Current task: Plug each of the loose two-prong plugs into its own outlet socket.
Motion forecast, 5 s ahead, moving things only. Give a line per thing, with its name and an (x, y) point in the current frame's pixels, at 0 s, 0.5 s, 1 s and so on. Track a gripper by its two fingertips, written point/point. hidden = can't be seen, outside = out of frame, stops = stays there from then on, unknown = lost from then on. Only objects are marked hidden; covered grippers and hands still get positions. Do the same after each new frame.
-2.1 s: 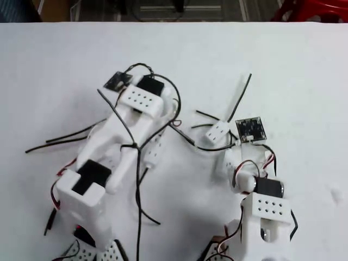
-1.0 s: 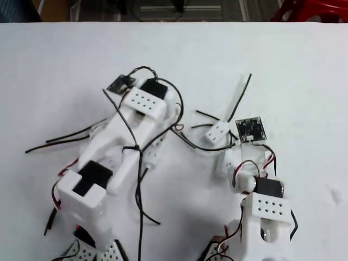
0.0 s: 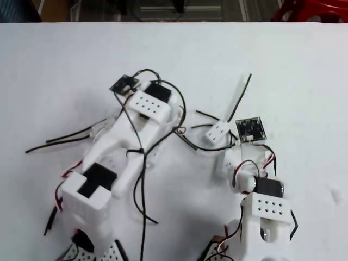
left gripper: (157, 132)/(166, 136) (156, 133)/(166, 137) (155, 133)/(166, 139) (155, 132)/(172, 139) (155, 130)/(184, 137) (151, 135)/(187, 145) (141, 143)/(170, 154) (142, 133)/(165, 142) (147, 119)/(164, 126) (148, 105)/(160, 109) (139, 88)/(151, 93)

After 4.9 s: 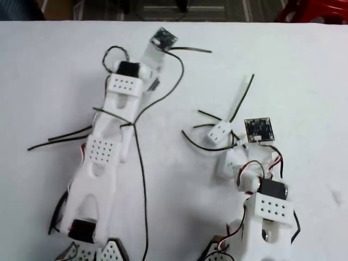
left gripper: (139, 90)/(150, 95) (140, 79)/(154, 87) (96, 70)/(119, 78) (52, 80)/(77, 88) (22, 95)/(49, 102) (50, 126)/(72, 138) (78, 158)/(96, 173) (98, 165)/(115, 181) (105, 162)/(121, 177) (104, 161)/(118, 174) (102, 159)/(113, 169)

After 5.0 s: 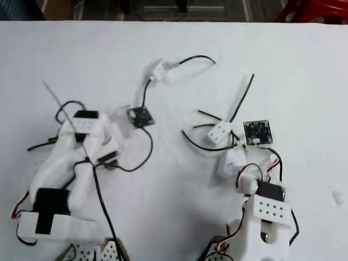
left gripper: (102, 159)/(113, 169) (141, 136)/(153, 144) (151, 128)/(171, 138) (119, 122)/(139, 135) (90, 136)/(108, 148) (89, 146)/(104, 155) (93, 148)/(105, 156) (96, 149)/(106, 155) (99, 149)/(107, 155) (117, 130)/(128, 136) (135, 112)/(149, 118)

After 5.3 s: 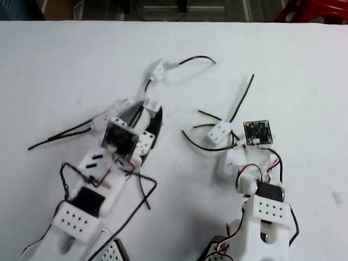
white two-prong plug with black cord: (151, 107) (157, 113) (163, 119) (168, 125) hidden hidden (195, 143) (195, 143) (195, 143) (195, 143) hidden
left gripper: (145, 101)/(162, 107) (152, 106)/(169, 113) (158, 111)/(176, 120) (164, 116)/(182, 126) (164, 116)/(180, 124) (164, 116)/(175, 120) (165, 117)/(170, 119) (168, 121)/(172, 123) (173, 128)/(178, 131) (177, 135)/(184, 139) (187, 143)/(195, 150)
right gripper: (242, 161)/(247, 161) (221, 149)/(226, 147) (200, 136)/(204, 133) (174, 128)/(179, 124) (140, 137)/(146, 132) (152, 135)/(159, 131) (186, 132)/(192, 129) (211, 133)/(217, 131) (230, 136)/(237, 135) (250, 139)/(256, 138) (254, 139)/(260, 139)

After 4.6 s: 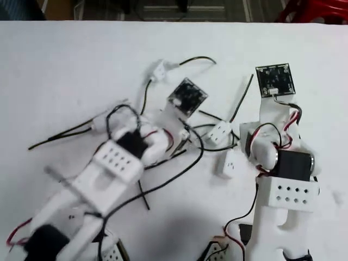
white two-prong plug with black cord: (195, 143) hidden hidden hidden hidden hidden hidden hidden hidden hidden (214, 121)
left gripper: (178, 136)/(185, 141) (189, 145)/(197, 152) (196, 148)/(206, 156) (195, 147)/(201, 152) (187, 152)/(190, 161) (181, 156)/(183, 169) (179, 158)/(182, 171) (183, 156)/(187, 168) (188, 154)/(193, 163) (195, 148)/(201, 155) (208, 125)/(216, 132)
right gripper: (254, 139)/(260, 139) (254, 139)/(260, 139) (254, 139)/(260, 139) (254, 139)/(260, 139) (252, 141)/(258, 141) (250, 143)/(256, 143) (249, 144)/(254, 144) (250, 143)/(256, 143) (253, 142)/(259, 142) (256, 139)/(262, 139) (260, 127)/(266, 126)

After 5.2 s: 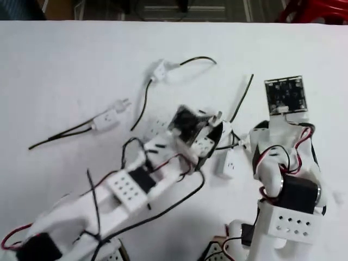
white two-prong plug with black cord: (214, 121) (198, 119) (189, 124) (192, 125) (194, 126) (190, 115) (176, 111) (171, 107) hidden hidden hidden
left gripper: (213, 116)/(222, 122) (200, 110)/(209, 116) (189, 114)/(201, 122) (192, 116)/(202, 123) (195, 117)/(203, 124) (188, 111)/(196, 116) (174, 106)/(183, 111) (167, 102)/(176, 106) (157, 108)/(166, 111) (155, 111)/(165, 116) (157, 111)/(166, 116)
right gripper: (262, 122)/(268, 121) (231, 110)/(238, 109) (197, 126)/(203, 123) (202, 115)/(209, 113) (207, 104)/(215, 102) (217, 98)/(225, 96) (229, 104)/(236, 102) (241, 125)/(248, 124) (243, 136)/(250, 135) stops

